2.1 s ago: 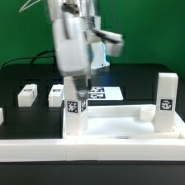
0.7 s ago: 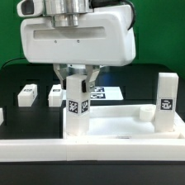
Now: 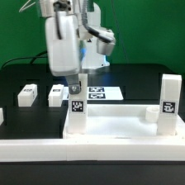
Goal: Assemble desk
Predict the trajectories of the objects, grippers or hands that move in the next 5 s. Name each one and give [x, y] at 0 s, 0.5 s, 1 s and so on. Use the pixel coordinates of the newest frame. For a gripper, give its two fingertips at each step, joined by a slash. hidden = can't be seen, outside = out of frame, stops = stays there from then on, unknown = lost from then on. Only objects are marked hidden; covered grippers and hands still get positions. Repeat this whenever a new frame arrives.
gripper: [76, 87]/[75, 92] [79, 87]/[72, 92] [82, 85]/[70, 93] [91, 64]/[77, 70] [107, 63]/[99, 70] [127, 62]/[126, 69] [119, 72]/[120, 80] [110, 106]/[112, 116] [123, 111]/[126, 122] [124, 114]/[125, 118] [124, 115]/[125, 117]

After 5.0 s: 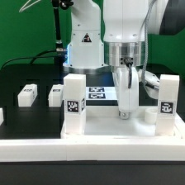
white desk top: [122, 126] [122, 126] [111, 120] [108, 117] [115, 117] [120, 116] [108, 115] [94, 114] [102, 117] [104, 117] [111, 120]
white desk leg: [75, 105] [75, 105] [81, 105] [103, 105] [142, 104] [161, 99] [153, 92] [140, 87] [136, 86] [135, 85] [143, 87]
white desk leg: [167, 106] [168, 106] [159, 95] [153, 88] [141, 82] [130, 80] [103, 79] [76, 81] [65, 85] [63, 86] [70, 88]
gripper: [124, 115]/[125, 117] [124, 115]/[125, 117] [108, 110]/[109, 111] [91, 107]/[93, 108] [84, 110]/[87, 110] [84, 115]/[87, 115] [69, 121]/[71, 120] [66, 123]/[68, 122] [92, 128]/[92, 127] [94, 129]/[94, 128] [111, 131]/[111, 131]

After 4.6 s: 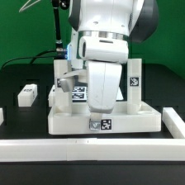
white desk top: [104, 117] [113, 121] [120, 125] [119, 126] stops
white desk leg: [134, 85] [146, 88] [154, 90] [155, 92] stops
white desk leg: [63, 86] [72, 88] [79, 90] [79, 91] stops
gripper: [95, 129]/[94, 128] [111, 132]/[111, 131] [108, 137]/[108, 136] [107, 141]/[107, 132] [106, 143]/[106, 131] [98, 133]/[100, 122] [73, 100]/[87, 95] [59, 94]/[85, 92] outside/[35, 71] [1, 79]/[39, 82] outside/[25, 75]

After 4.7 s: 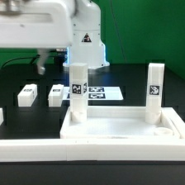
gripper: outside/[36, 75] outside/[25, 76] [6, 79]/[32, 76] [14, 74]/[38, 71] [22, 80]/[44, 77] [22, 82]/[44, 80] [32, 88]/[53, 86] [38, 90]/[60, 89] [43, 95]/[64, 93] [44, 95]/[64, 94] [49, 95]/[58, 95]

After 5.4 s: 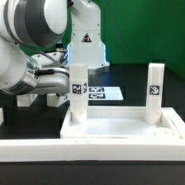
white desk leg: [59, 96] [66, 81] [73, 65] [82, 58] [94, 55] [105, 53] [132, 46] [146, 42] [155, 52] [161, 66] [168, 79]
gripper: [49, 95]/[58, 95] [48, 88]/[58, 87] [56, 62]/[67, 60] [83, 41]/[95, 40] [91, 43]/[104, 42] [99, 33]/[113, 31] [124, 22]/[141, 20] [142, 17]/[159, 14] [155, 32]/[173, 30] [157, 34]/[175, 33] [161, 53]/[179, 52]

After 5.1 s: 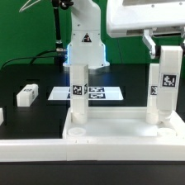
white desk leg: [169, 82] [172, 93] [173, 96] [170, 98] [170, 100] [169, 101] [166, 101] [162, 102] stops
gripper: [162, 56]/[179, 55] [165, 69]/[182, 68] [166, 70]/[183, 68] [161, 71]/[178, 70] [165, 76]/[182, 75] [163, 76]/[180, 74] [156, 76]/outside [152, 76]/outside [151, 76]/outside [134, 66]/[175, 64] [130, 69]/[172, 68]

